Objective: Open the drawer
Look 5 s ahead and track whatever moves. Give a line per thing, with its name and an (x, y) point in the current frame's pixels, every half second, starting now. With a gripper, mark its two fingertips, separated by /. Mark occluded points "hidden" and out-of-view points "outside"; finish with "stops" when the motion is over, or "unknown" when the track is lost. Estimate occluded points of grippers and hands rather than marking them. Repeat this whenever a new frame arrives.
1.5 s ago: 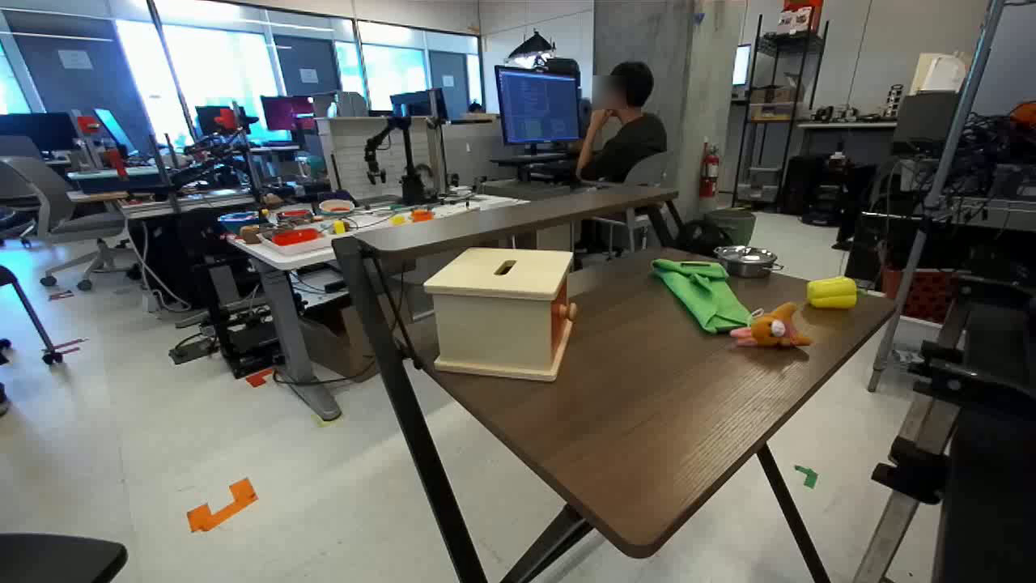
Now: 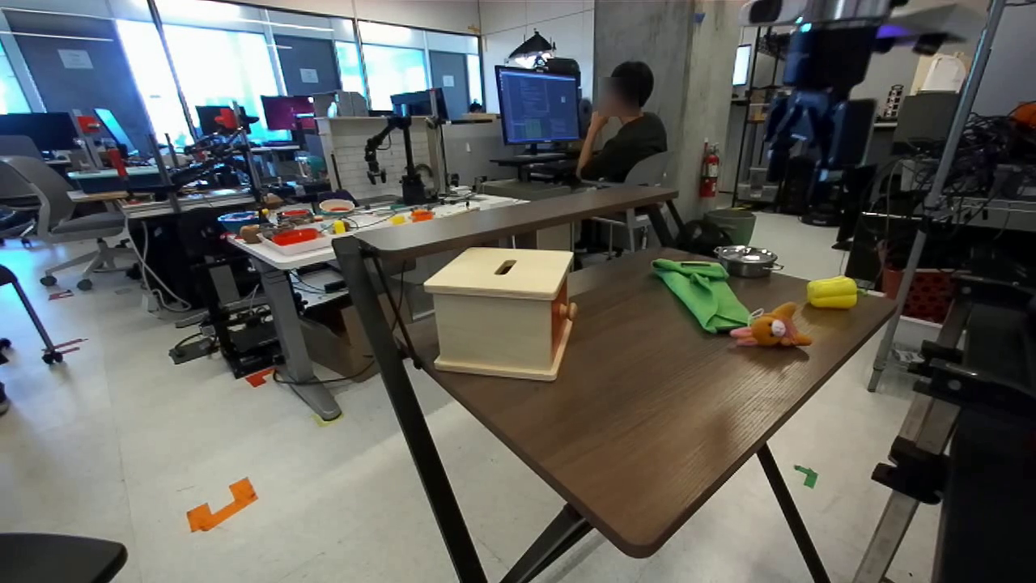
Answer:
gripper: (775, 181)/(815, 201) (666, 251)/(692, 278) (626, 266)/(647, 293) (632, 270)/(652, 296) (624, 281)/(636, 311) (593, 289)/(597, 323) (587, 319)/(588, 349) (581, 303)/(578, 326) (580, 303)/(576, 321) (576, 313)/(574, 323) (579, 314)/(577, 323)

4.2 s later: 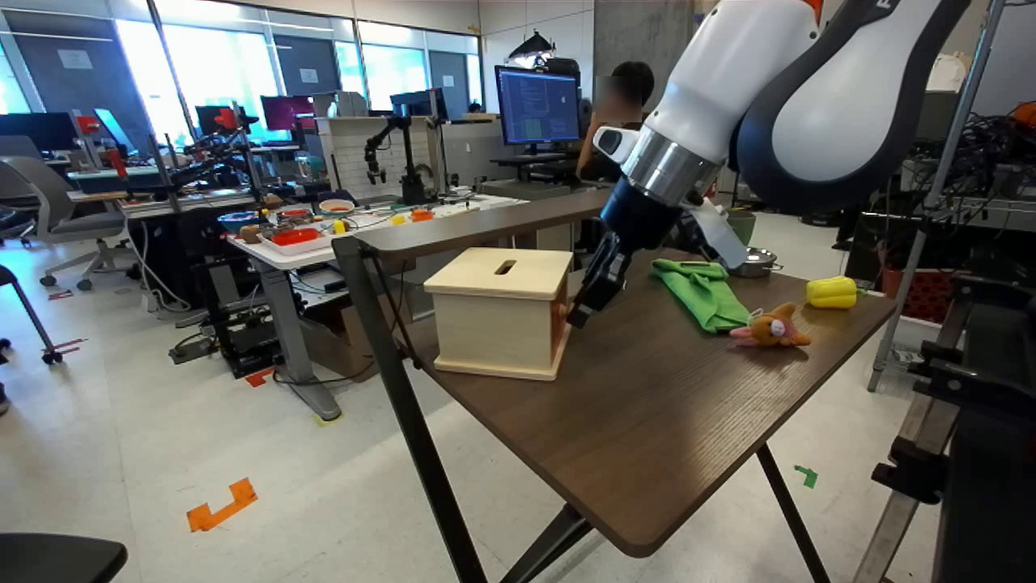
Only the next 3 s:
wooden drawer with red front: (510, 313) (512, 313) (516, 313) (541, 316) (562, 319) stops
gripper: (576, 312)/(574, 323) (576, 313)/(574, 323) (585, 315)/(584, 325) (614, 318)/(614, 327) (646, 332)/(648, 345) (679, 342)/(690, 373) (666, 297)/(679, 328)

